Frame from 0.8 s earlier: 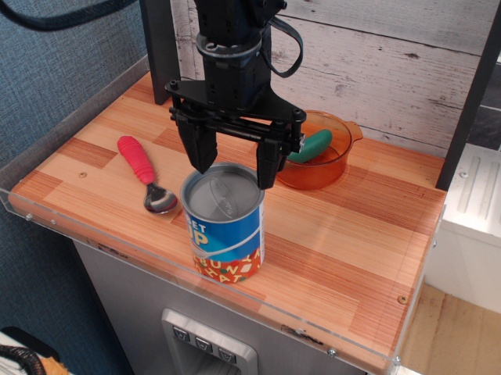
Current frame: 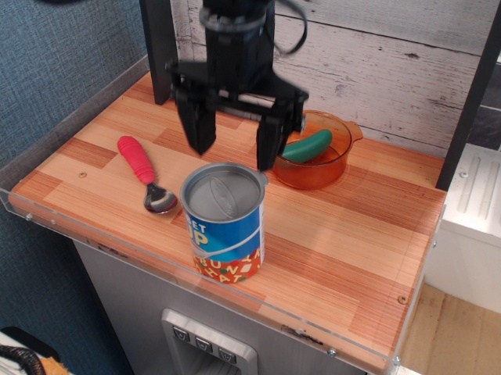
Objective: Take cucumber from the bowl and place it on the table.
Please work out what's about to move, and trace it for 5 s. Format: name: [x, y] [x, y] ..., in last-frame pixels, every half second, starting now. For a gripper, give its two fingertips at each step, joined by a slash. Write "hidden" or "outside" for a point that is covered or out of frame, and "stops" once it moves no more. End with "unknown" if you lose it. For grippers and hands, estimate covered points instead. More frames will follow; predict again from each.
green cucumber: [305, 148] [305, 148] [305, 148] [305, 148] [305, 148] [305, 148] [305, 147] [306, 148] [303, 136] [302, 116] [257, 109]
black robot gripper: [201, 152]/[265, 170] [240, 116]/[290, 141] [276, 98]/[311, 129] [290, 108]/[317, 139] [294, 120]/[318, 150] [296, 132]/[320, 161] [297, 141]/[322, 167] [299, 147]/[316, 165] [297, 137]/[313, 154] [295, 117]/[312, 135] [246, 113]/[270, 125]

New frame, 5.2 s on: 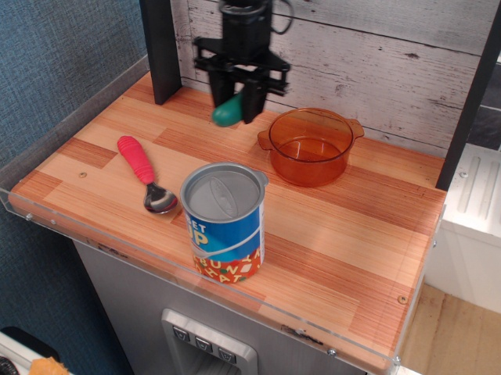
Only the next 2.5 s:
green cucumber: [234, 107] [211, 110] [208, 121] stops
black robot gripper: [222, 113]/[249, 122] [200, 114]/[225, 124] [196, 124]/[220, 134] [193, 123]/[220, 133] [190, 119]/[223, 130] [186, 116]/[226, 127]

